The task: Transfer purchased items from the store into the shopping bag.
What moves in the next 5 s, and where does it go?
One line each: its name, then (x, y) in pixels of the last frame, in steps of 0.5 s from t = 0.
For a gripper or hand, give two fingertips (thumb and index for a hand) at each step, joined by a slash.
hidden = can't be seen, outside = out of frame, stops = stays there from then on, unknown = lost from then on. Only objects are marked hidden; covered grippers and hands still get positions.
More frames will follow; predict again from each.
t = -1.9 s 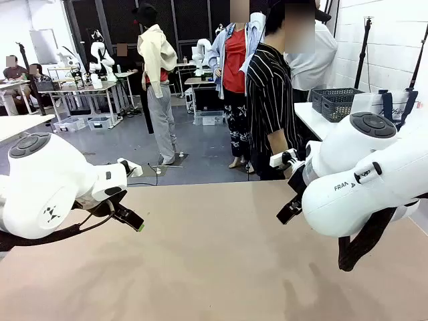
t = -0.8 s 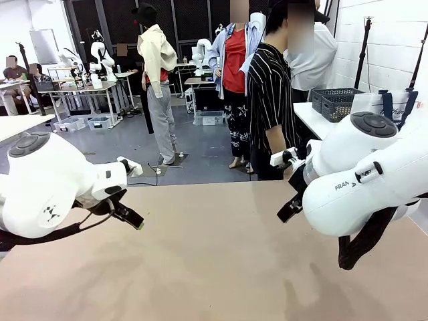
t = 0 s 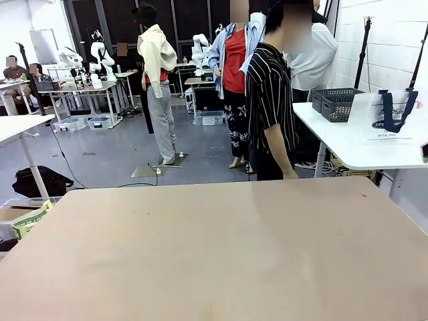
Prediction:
white shopping bag with navy handles: (388, 118) (388, 118) (388, 118) (387, 115) (376, 100) (345, 94) (324, 94) (276, 115) (235, 131) (220, 141) (214, 184)
hand on the left: (300, 185)/(297, 193) (317, 140)/(316, 148) (347, 119)/(357, 123) (353, 118)/(366, 116) (341, 109)/(353, 108) (307, 106)/(319, 104) (281, 106)/(292, 104) (235, 120)/(244, 118) (209, 126)/(213, 126) (209, 130)/(206, 133) (209, 159)/(203, 165)
hand on the right: outside outside outside outside outside (289, 158)/(290, 162) (294, 160)/(300, 165) (277, 173)/(280, 177) (272, 181)/(276, 188) (280, 184)/(284, 191) (275, 184)/(279, 191)

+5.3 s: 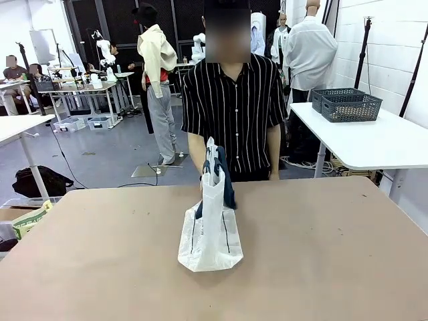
left gripper: outside outside outside (73, 138)/(77, 134) (127, 131)/(130, 127) (164, 129)/(167, 126) (195, 131)/(198, 127) (208, 140)/(210, 136) (208, 144)/(211, 139) (208, 140)/(211, 135) (208, 134)/(211, 129)
right gripper: outside outside outside (359, 107)/(357, 103) (311, 101)/(309, 96) (266, 115)/(264, 110) (218, 136)/(216, 132) (202, 155)/(200, 151) (202, 166)/(200, 161) (202, 169)/(200, 165) (203, 171)/(200, 167)
hand on the left: (209, 181)/(202, 189) (222, 178)/(205, 182) (204, 183)/(195, 189) (191, 187)/(187, 194) (187, 187)/(183, 194) (188, 187)/(184, 194) (194, 183)/(192, 191) (223, 177)/(221, 186) (277, 173)/(275, 180) (307, 147)/(308, 153) (332, 116)/(334, 120)
hand on the right: (270, 183)/(274, 191) (268, 183)/(272, 191) (263, 184)/(266, 191) (258, 184)/(261, 191) (256, 184)/(260, 191) (259, 183)/(263, 190) (266, 179)/(270, 184) (270, 175)/(273, 179) outside outside outside

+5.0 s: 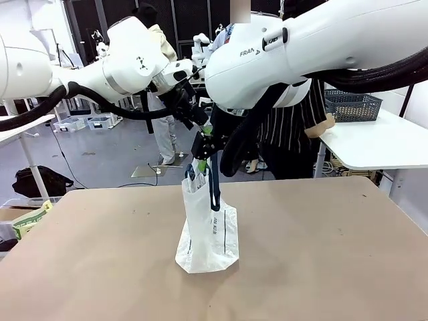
white shopping bag with navy handles: (207, 214) (207, 214) (207, 214) (207, 213) (208, 210) (196, 202) (178, 196) (179, 201) stops
dark grey plastic basket: (351, 108) (351, 108) (351, 108) (350, 110) (345, 114) (340, 115) (335, 109) (325, 108) (302, 116) (278, 125) (259, 136)
brown spiral notebook: hidden hidden hidden hidden hidden hidden hidden (329, 115) (302, 122) (273, 131) (254, 145)
left gripper: (208, 134)/(211, 129) (205, 144)/(209, 140) (203, 152)/(207, 147) (203, 154)/(206, 149) (196, 154)/(199, 151) (168, 154)/(172, 152) (131, 157)/(134, 155) (131, 159)/(134, 157) (147, 155)/(150, 152) (158, 152)/(161, 149) (158, 152)/(161, 149)
right gripper: (203, 171)/(200, 167) (203, 171)/(200, 167) (202, 175)/(199, 171) (206, 179)/(203, 176) (215, 181)/(212, 177) (224, 178)/(221, 175) (228, 175)/(226, 172) (224, 176)/(222, 173) (215, 179)/(212, 175) (207, 181)/(204, 177) (207, 181)/(204, 177)
hand on the left: (332, 116)/(334, 120) (343, 108)/(349, 110) (347, 101)/(361, 106) (349, 103)/(363, 109) (343, 106)/(358, 114) (337, 107)/(352, 114) (330, 101)/(345, 107) (315, 98)/(330, 104) outside outside outside

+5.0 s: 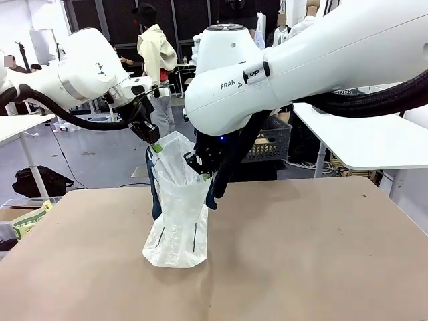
dark grey plastic basket: (259, 136) (258, 151) (263, 173) (269, 191) (272, 198) stops
brown spiral notebook: (254, 145) (250, 158) (253, 180) (257, 196) (259, 201) (259, 201) (259, 201) (259, 201) (258, 200) (255, 198) (253, 194)
hand on the left: outside outside (231, 177)/(232, 194) (231, 182)/(232, 198) (231, 186)/(232, 203) (231, 186)/(232, 203) (231, 186)/(232, 203) (231, 186)/(232, 202) (232, 183)/(233, 194) (236, 183)/(241, 190) (239, 181)/(246, 185)
hand on the right: (278, 117)/(281, 128) (279, 124)/(283, 138) (286, 140)/(290, 156) (292, 156)/(296, 172) (294, 164)/(299, 179) stops

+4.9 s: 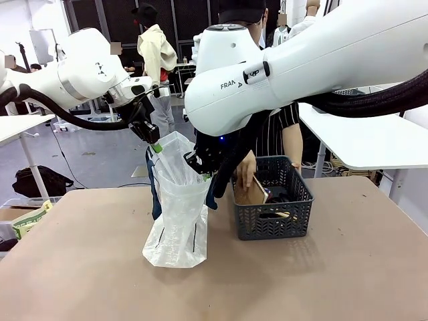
brown spiral notebook: (252, 197) (253, 164) hidden hidden hidden hidden hidden (188, 156) (189, 170) (191, 188) (193, 198)
hand on the left: (239, 183)/(248, 187) outside outside outside outside (195, 130)/(195, 140) (191, 134)/(186, 145) (187, 138)/(178, 149) (213, 151)/(204, 162) (245, 166)/(239, 176) (268, 188)/(263, 198)

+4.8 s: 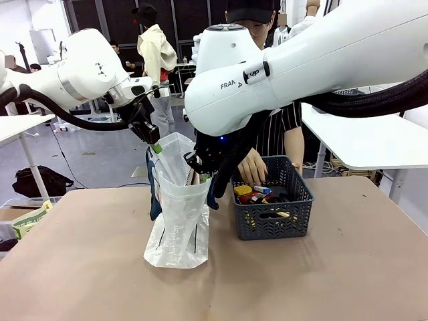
yellow and black utility knife: (275, 209) (275, 209) (272, 204) hidden hidden (177, 112) (179, 158) hidden hidden hidden hidden
white and blue eraser: (262, 189) hidden hidden hidden (265, 188) (265, 188) (265, 188) (265, 188) (265, 188) (265, 189) (264, 180)
red stationery item: (257, 197) (257, 197) (257, 197) (258, 196) (258, 196) (258, 196) (258, 196) (258, 196) (258, 196) (258, 196) (260, 185)
hand on the left: (265, 175)/(259, 185) (274, 207)/(267, 217) (273, 205)/(270, 215) outside outside (188, 127)/(167, 124) (189, 148)/(165, 164) outside outside (258, 199)/(250, 206) (263, 185)/(255, 191)

